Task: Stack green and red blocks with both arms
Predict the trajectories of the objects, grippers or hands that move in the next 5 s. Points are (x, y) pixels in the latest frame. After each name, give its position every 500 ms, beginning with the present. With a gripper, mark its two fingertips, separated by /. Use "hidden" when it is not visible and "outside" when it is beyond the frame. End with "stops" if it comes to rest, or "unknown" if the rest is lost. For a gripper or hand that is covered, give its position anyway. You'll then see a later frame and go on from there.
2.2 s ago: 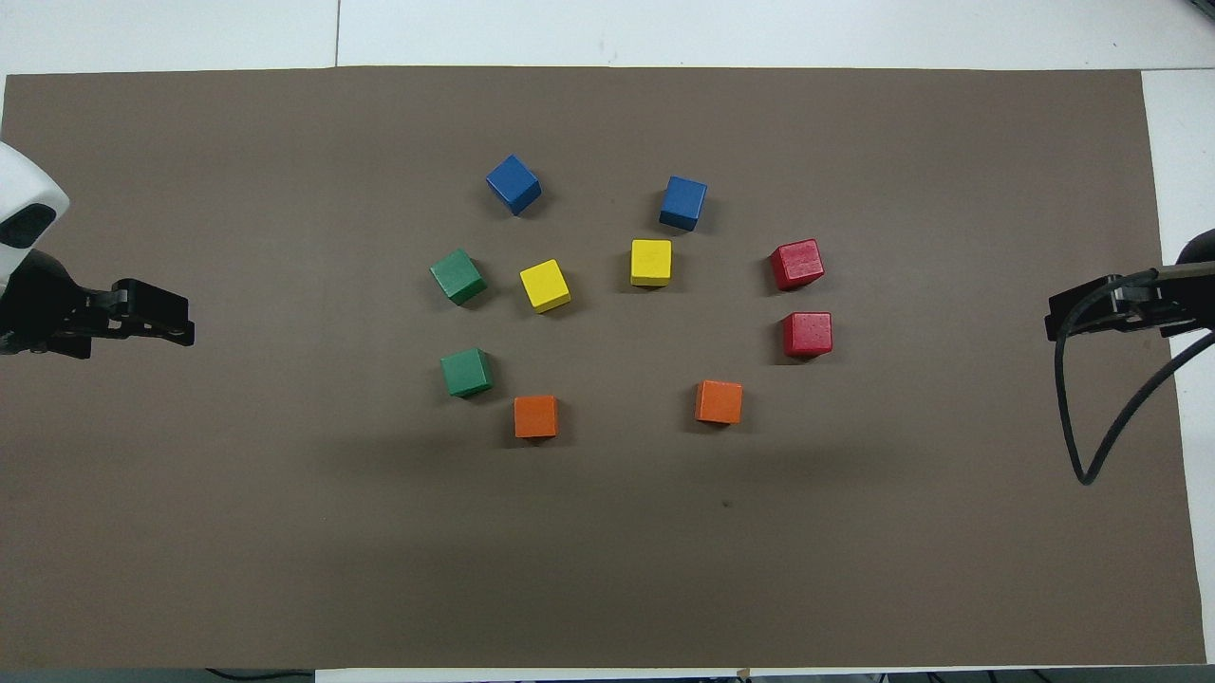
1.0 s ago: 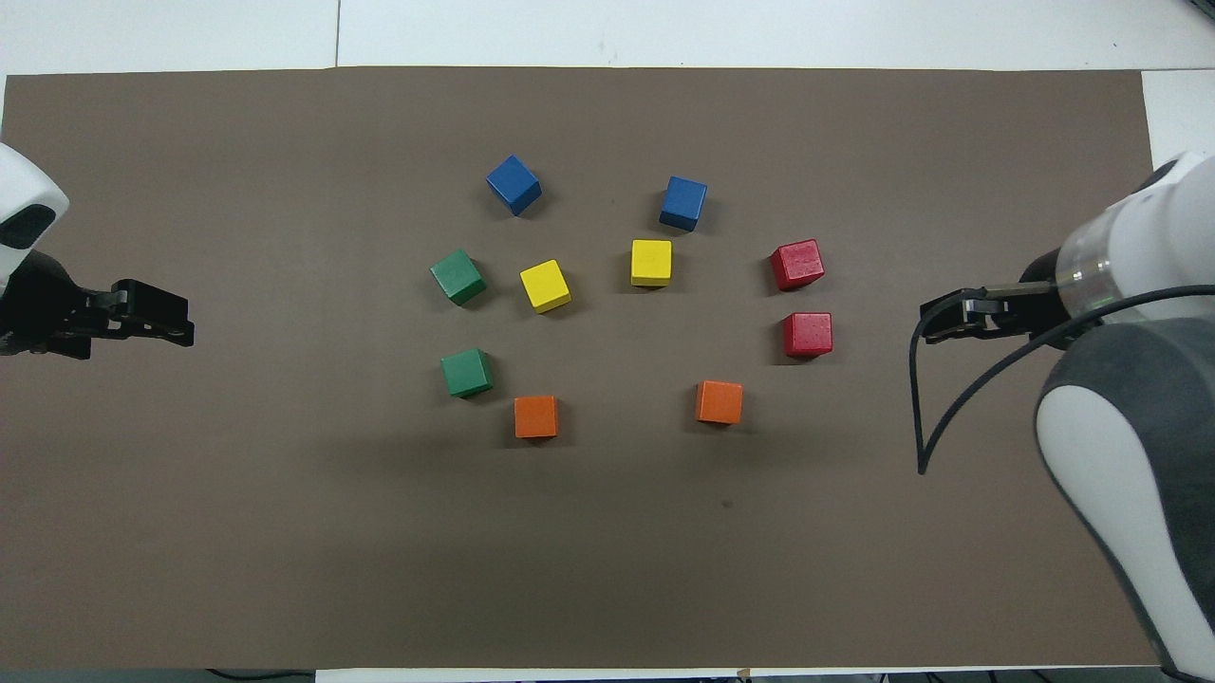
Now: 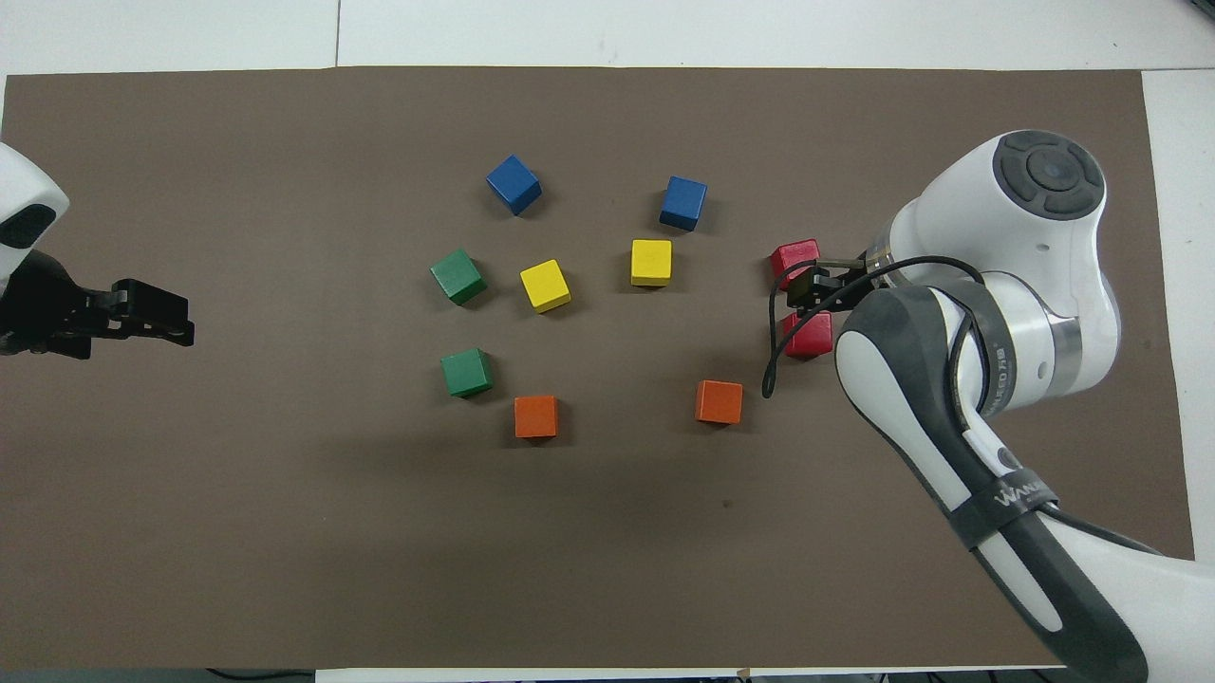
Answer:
red block: (809, 334) (809, 334) (809, 334) (809, 334) (809, 334) (828, 325) (895, 292) (958, 264) (987, 268) (977, 283) (973, 289)
robot's left gripper: (182, 334)/(84, 347) (182, 334)/(84, 347) (182, 334)/(84, 347) (182, 333)/(84, 347) (183, 334)/(85, 346) (262, 319)/(170, 342) (426, 351)/(353, 378) (472, 360)/(406, 387) (507, 366)/(445, 393) (502, 362)/(441, 390) (488, 367)/(452, 383)
robot's right gripper: (878, 317)/(804, 308) (869, 318)/(796, 315) (861, 317)/(789, 316) (851, 313)/(782, 312) (844, 317)/(777, 317) (830, 327)/(787, 327) (866, 300)/(824, 298) (990, 256)/(948, 257) (1010, 258)/(971, 262) (997, 274)/(959, 279) (993, 279)/(956, 284)

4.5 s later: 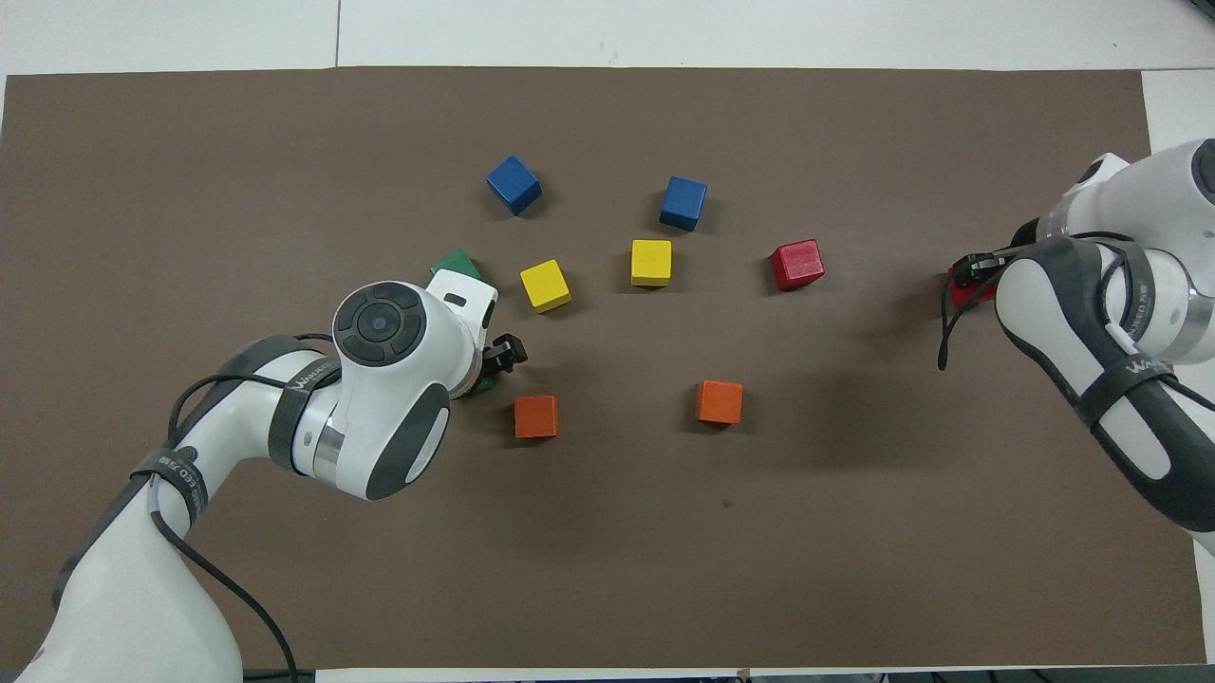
green block: (471, 374) (446, 370) (361, 355) (229, 325) (225, 315) (236, 321) (243, 326) stops
robot's left gripper: (502, 363)/(441, 390) (491, 367)/(452, 385) (376, 341)/(335, 354) (244, 326)/(203, 328) (243, 321)/(204, 321) (257, 324)/(218, 327) (265, 328)/(227, 333) (269, 302)/(203, 317) (393, 248)/(330, 282) (467, 232)/(411, 271) (482, 254)/(429, 292)
robot's right gripper: (998, 273)/(960, 278) (993, 279)/(956, 284) (992, 281)/(955, 286) (1004, 273)/(946, 281) (933, 238)/(866, 257) (860, 247)/(792, 263) (850, 238)/(783, 251) (836, 240)/(771, 253) (832, 254)/(769, 265) (821, 261)/(783, 268) (870, 239)/(830, 243)

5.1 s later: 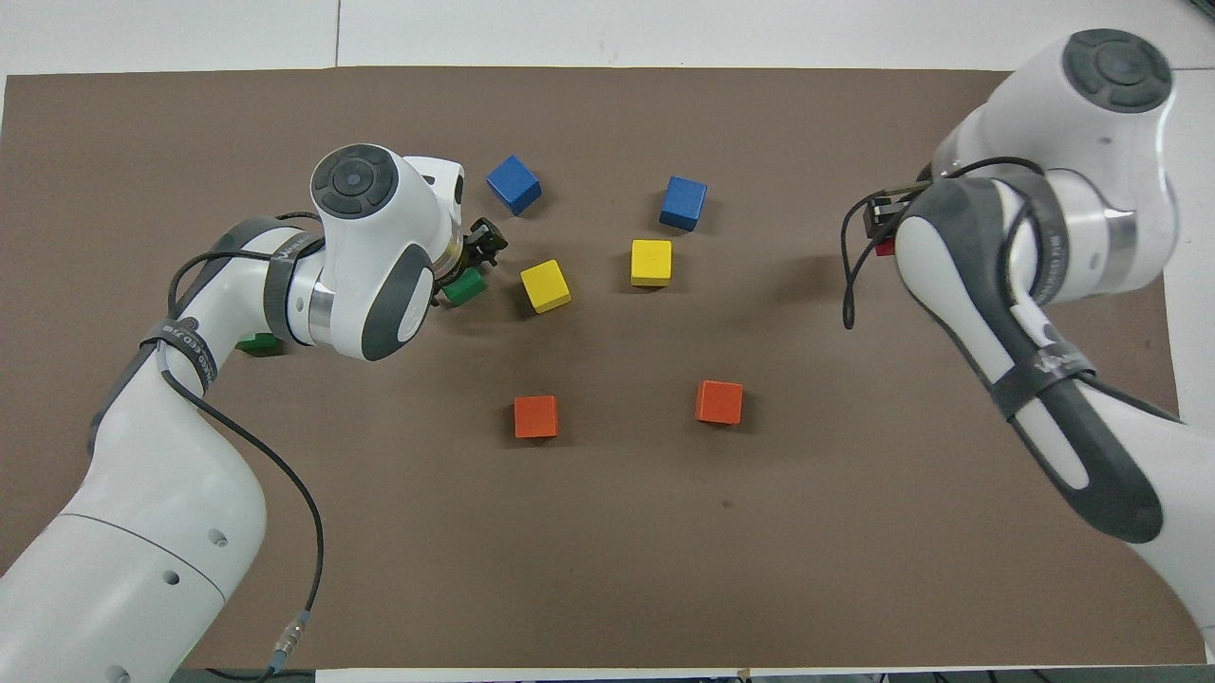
red block: (900, 233) (943, 248) (986, 263) (1005, 273) (997, 277) stops
green block: (458, 277) (358, 286) (258, 295) (204, 304) (212, 314) (218, 319) stops
robot's left gripper: (485, 258)/(433, 296) (453, 272)/(421, 293) (289, 289)/(245, 298) (230, 298)/(188, 301) (234, 315)/(193, 317) (240, 319)/(200, 323) (243, 325)/(203, 329) (256, 325)/(188, 331) (227, 307)/(151, 315) (158, 332)/(66, 341) (152, 360)/(56, 369)
robot's right gripper: (920, 230)/(878, 234) (1065, 243)/(1020, 249) (1034, 269)/(993, 275) (1032, 273)/(990, 279) (1021, 274)/(981, 281) (1016, 276)/(976, 282) stops

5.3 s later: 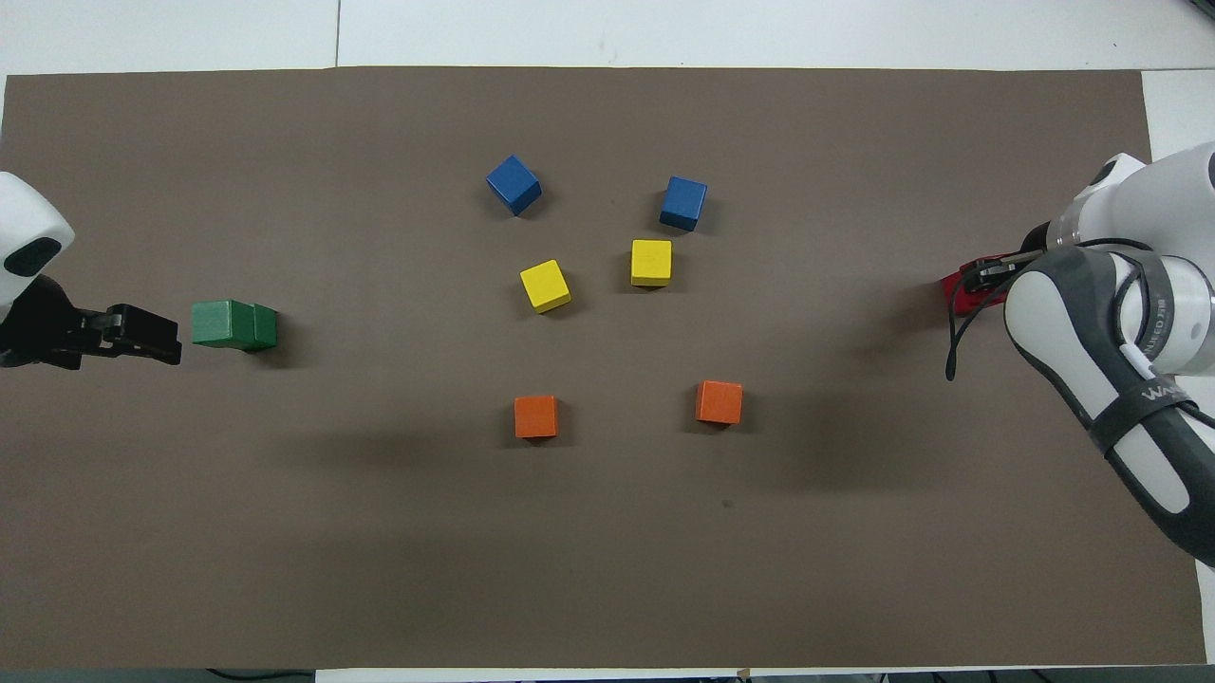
robot's left gripper: (167, 353)/(71, 360) (188, 348)/(94, 351) (180, 342)/(84, 345) (185, 332)/(89, 334) stops
robot's right gripper: (1009, 278)/(970, 283) (1012, 278)/(967, 284) (1025, 278)/(957, 288) (1033, 266)/(963, 276) (1078, 251)/(997, 265) (1117, 267)/(1022, 286) (1107, 275)/(1012, 296) (1132, 276)/(1036, 293) (1145, 292)/(1048, 308) (1152, 303)/(1055, 317) (1158, 307)/(1060, 320)

